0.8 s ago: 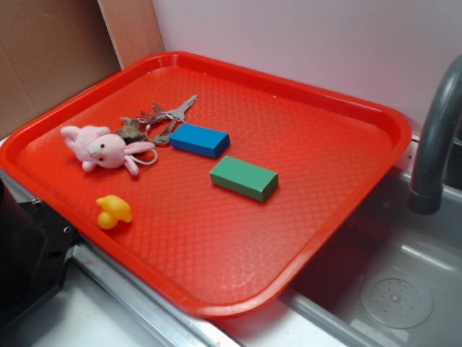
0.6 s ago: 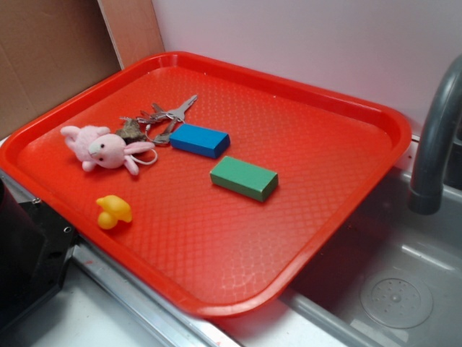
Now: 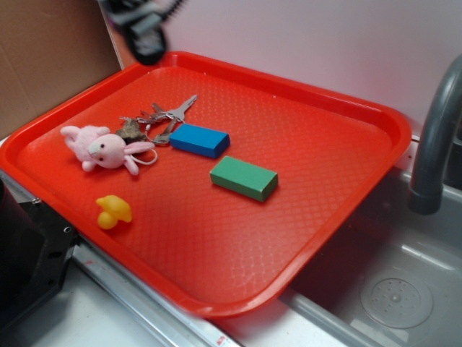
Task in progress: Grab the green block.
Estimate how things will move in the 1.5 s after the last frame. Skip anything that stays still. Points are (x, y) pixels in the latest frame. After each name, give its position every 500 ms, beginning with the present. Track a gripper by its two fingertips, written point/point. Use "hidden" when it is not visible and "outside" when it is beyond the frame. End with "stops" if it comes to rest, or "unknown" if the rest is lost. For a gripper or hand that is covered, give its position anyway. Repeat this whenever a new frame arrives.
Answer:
robot's right gripper: (143, 52)/(161, 73) (250, 144)/(241, 178) (266, 184)/(239, 225) (248, 189)/(228, 224)

